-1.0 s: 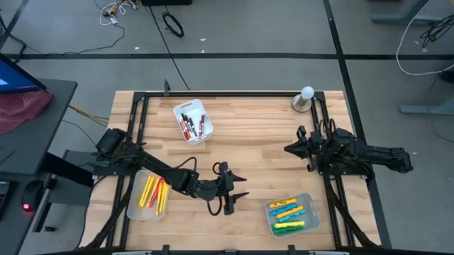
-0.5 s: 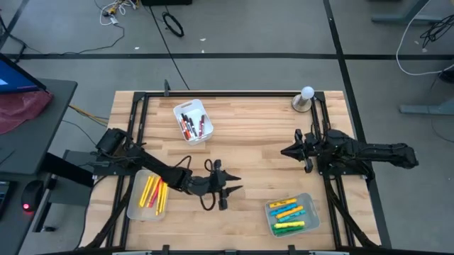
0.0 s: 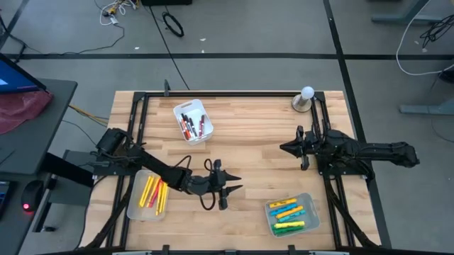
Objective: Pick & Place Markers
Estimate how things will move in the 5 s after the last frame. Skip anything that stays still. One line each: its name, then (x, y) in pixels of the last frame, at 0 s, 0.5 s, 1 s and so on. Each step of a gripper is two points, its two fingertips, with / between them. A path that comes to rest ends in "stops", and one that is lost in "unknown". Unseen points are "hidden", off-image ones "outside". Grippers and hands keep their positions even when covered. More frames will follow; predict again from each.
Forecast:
robot's left gripper: (241, 179)/(242, 185) (241, 181)/(242, 188) (238, 182)/(239, 189) (241, 179)/(242, 183) (214, 157)/(215, 157) (184, 139)/(184, 139) (177, 144)/(177, 144) (179, 150)/(179, 151) (179, 146)/(179, 147) (179, 146)/(179, 147) (177, 153)/(177, 154)

